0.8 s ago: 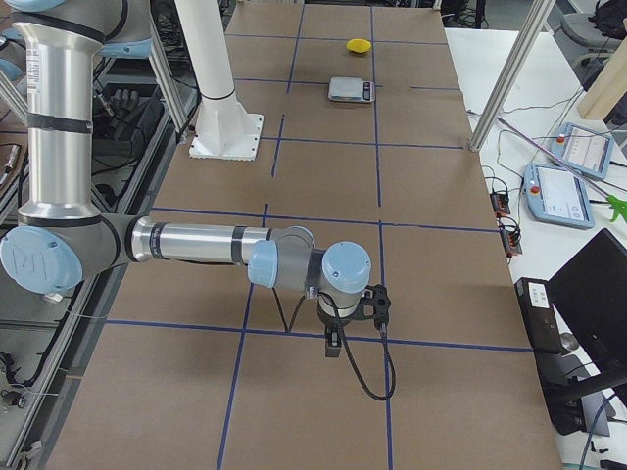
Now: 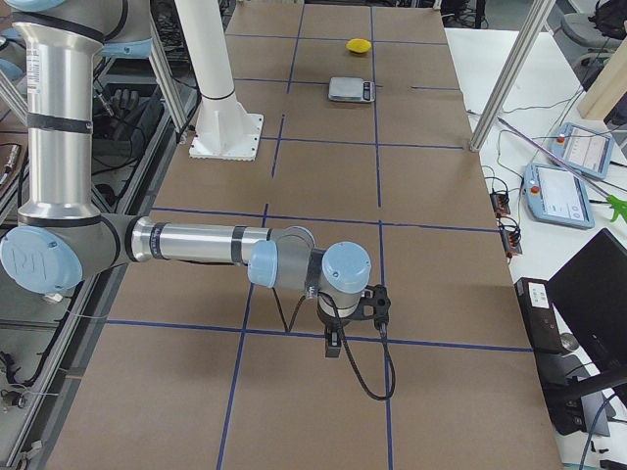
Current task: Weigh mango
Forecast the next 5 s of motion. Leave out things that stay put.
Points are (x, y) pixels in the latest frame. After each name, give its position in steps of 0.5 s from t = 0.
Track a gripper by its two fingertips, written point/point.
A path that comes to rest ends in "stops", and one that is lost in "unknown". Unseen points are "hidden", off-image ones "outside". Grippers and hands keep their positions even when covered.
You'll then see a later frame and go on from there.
yellow mango: (359, 45) (359, 45) (359, 45) (359, 45) (359, 46) (359, 46) (352, 53) (344, 60) (341, 69) (341, 79) (345, 78)
right gripper: outside outside (364, 32)/(365, 26) (362, 38)/(363, 32) (358, 45)/(359, 39) (355, 52)/(356, 46) (349, 59)/(349, 53) (342, 66)/(343, 60) (340, 75)/(341, 68) (340, 84)/(341, 77) (343, 84)/(344, 77)

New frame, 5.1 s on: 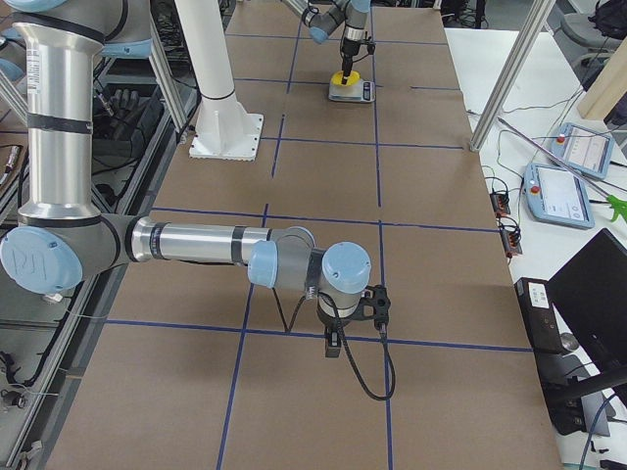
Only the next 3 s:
right gripper: (344, 84)/(345, 77) (348, 85)/(348, 78) (353, 74)/(353, 67) (357, 64)/(358, 57) outside outside outside

